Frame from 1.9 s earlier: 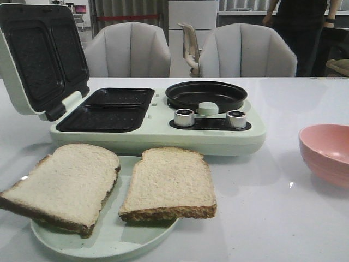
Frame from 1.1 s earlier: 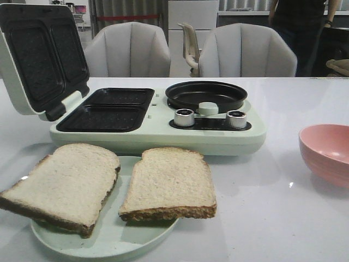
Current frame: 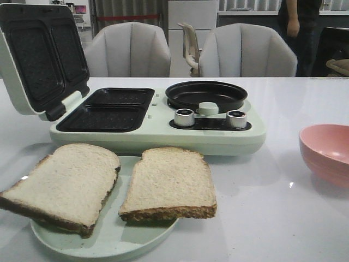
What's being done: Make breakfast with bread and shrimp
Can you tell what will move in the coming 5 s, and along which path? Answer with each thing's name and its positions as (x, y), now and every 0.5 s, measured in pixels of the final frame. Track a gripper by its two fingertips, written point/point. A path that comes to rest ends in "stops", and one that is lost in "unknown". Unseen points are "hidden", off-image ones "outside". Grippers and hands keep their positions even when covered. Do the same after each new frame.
bread slice: (64, 188) (64, 188) (64, 188) (64, 188) (64, 188) (64, 188) (64, 188) (64, 188) (66, 175) (72, 128) (78, 80)
robot's left gripper: outside outside outside outside outside outside (10, 146)/outside (32, 153)/(12, 214) (28, 162)/(17, 195) (24, 167)/(18, 183) (2, 94)/(1, 112)

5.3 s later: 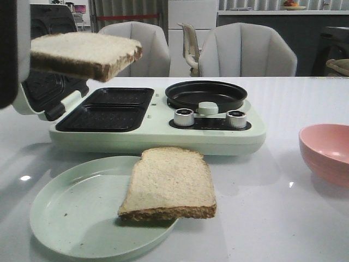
bread slice: (82, 55) (94, 32) (115, 55) (121, 74) (121, 87) (121, 90) stops
robot's left gripper: outside outside/(32, 6) (78, 26)/(80, 37) (101, 54)/(102, 63) (98, 57)/(102, 74) (92, 48)/(98, 73) (78, 10)/(94, 36) outside outside stops

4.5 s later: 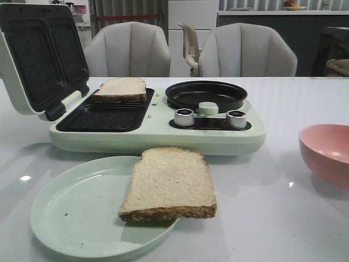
bread slice: (170, 185) (170, 185) (170, 185) (170, 185) (170, 185) (170, 185) (170, 185) (167, 186) (168, 180) (133, 114) (104, 71)
robot's right gripper: outside outside outside (276, 153)/(321, 175) (201, 160)/(239, 178) (187, 174)/(220, 189) (181, 179)/(213, 193) (187, 181)/(203, 189) (185, 158)/(200, 166) (170, 70)/(185, 81) (117, 50)/(130, 60)

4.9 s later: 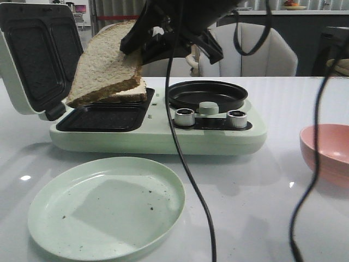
bread slice: (106, 64) (99, 89) (92, 114) stops
robot's right gripper: (124, 48)/(138, 59) (109, 77)/(120, 85) (111, 79)/(133, 97) (158, 31)/(187, 41) (306, 1)/(346, 3) outside stops

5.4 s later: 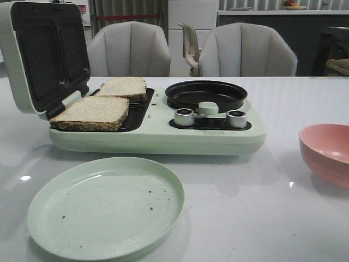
mint green sandwich maker lid: (46, 57) (97, 89) (106, 95) stops
robot's left gripper: (8, 22)/(13, 19) (50, 22)/(55, 18) (67, 27)/(72, 23) (99, 16)/(105, 13) outside outside stops

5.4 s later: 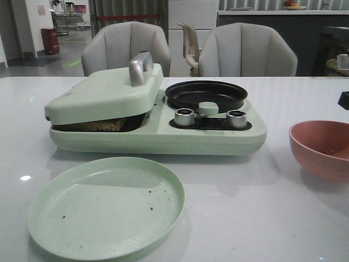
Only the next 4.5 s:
pink bowl: (329, 151) (301, 114) (275, 82) (250, 58) (232, 34) (222, 12) (218, 10) (222, 5) (227, 2) (226, 2)
shrimp: hidden hidden (266, 94) (243, 77) (228, 57) (222, 34) (218, 32) (222, 26) (227, 23) (226, 23)
robot's right gripper: outside outside (297, 51)/(308, 51) (279, 28)/(290, 23) (252, 14)/(261, 6) outside outside outside outside outside

